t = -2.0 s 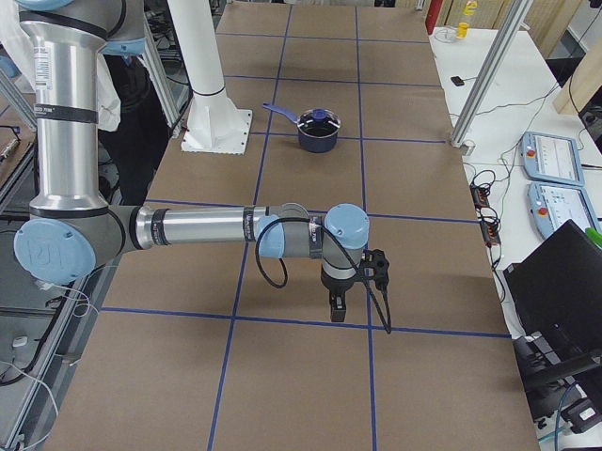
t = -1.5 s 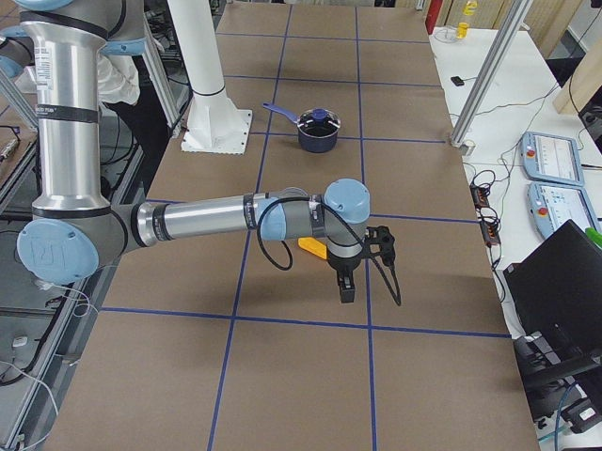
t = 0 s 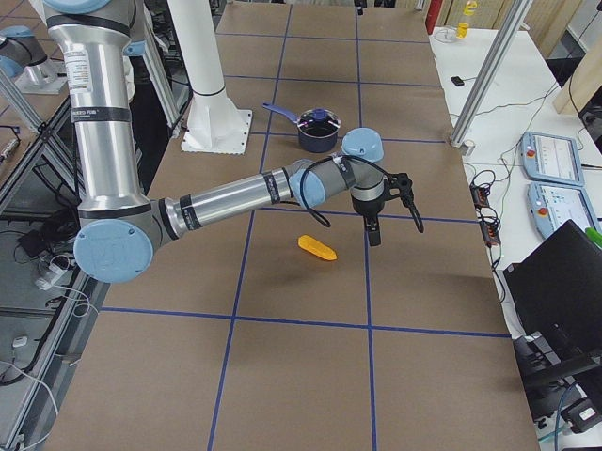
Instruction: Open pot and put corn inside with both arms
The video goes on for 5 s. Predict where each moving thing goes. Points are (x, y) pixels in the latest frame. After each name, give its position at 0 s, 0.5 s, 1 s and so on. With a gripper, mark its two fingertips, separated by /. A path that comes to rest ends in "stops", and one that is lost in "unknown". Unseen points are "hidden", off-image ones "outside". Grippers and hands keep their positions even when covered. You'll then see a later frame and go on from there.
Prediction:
glass lid with blue knob: (319, 121) (319, 121) (319, 121) (319, 121) (319, 121) (319, 121) (320, 119) (329, 93) (336, 71) (331, 63) (327, 56)
left gripper: (360, 15)/(360, 12) (354, 49)/(354, 45) (340, 86)/(340, 82) (331, 109)/(331, 104) (323, 119)/(323, 113) (320, 118)/(320, 113) (319, 116)/(319, 111) (328, 90)/(329, 86) (334, 68)/(336, 64) (329, 60)/(332, 57) (324, 52)/(328, 49)
right gripper: (375, 245)/(373, 239) (366, 241)/(366, 234) (360, 240)/(360, 232) stops

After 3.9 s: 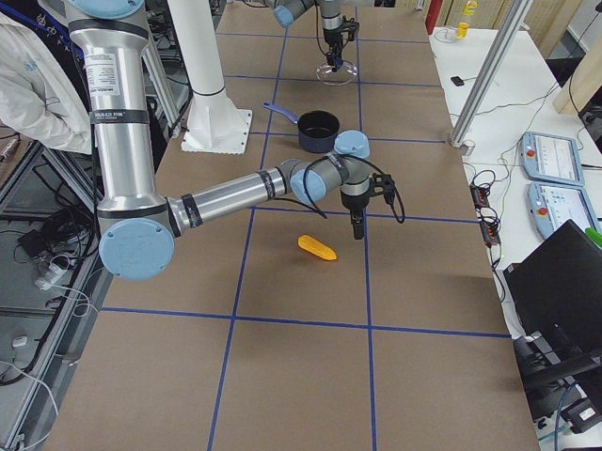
glass lid with blue knob: (337, 72) (332, 65) (328, 57) (325, 52) (325, 54) stops
yellow corn cob: (317, 248) (317, 248) (317, 248) (317, 248) (317, 248) (317, 248) (317, 248) (317, 248) (317, 248) (319, 243) (321, 235)
left gripper: (335, 70)/(337, 66) (330, 62)/(333, 58) (325, 53)/(329, 50) (322, 48)/(326, 45) (323, 49)/(327, 46) (325, 50)/(327, 47) (325, 51)/(327, 47) outside outside outside outside
right gripper: (358, 239)/(358, 231) (358, 239)/(358, 231) (358, 239)/(357, 231) (357, 239)/(357, 231) (357, 239)/(357, 231) (357, 239)/(357, 231) (353, 241)/(352, 233) (340, 248)/(340, 240) (327, 256)/(328, 246) (320, 252)/(322, 243) (316, 243)/(319, 234)

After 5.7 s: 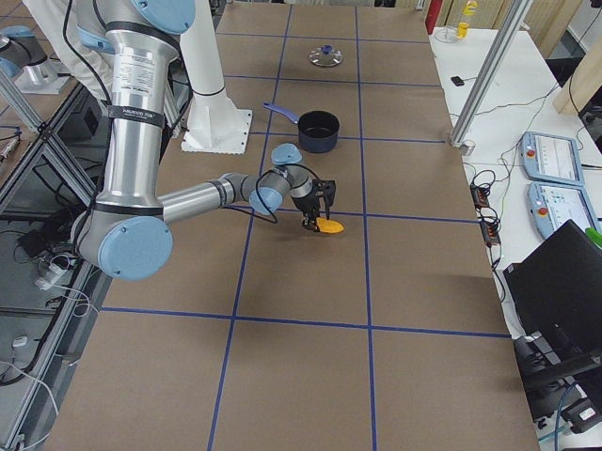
yellow corn cob: (325, 225) (331, 175) (334, 128) (327, 128) (321, 132) stops
right gripper: (311, 230)/(315, 224) (318, 179)/(321, 173) (322, 131)/(325, 125) (331, 130)/(332, 124) (342, 135)/(342, 128) (359, 164)/(359, 158) (383, 229)/(386, 222) (369, 296)/(371, 288) (340, 336)/(341, 327) (331, 343)/(332, 333) (332, 342)/(333, 332)

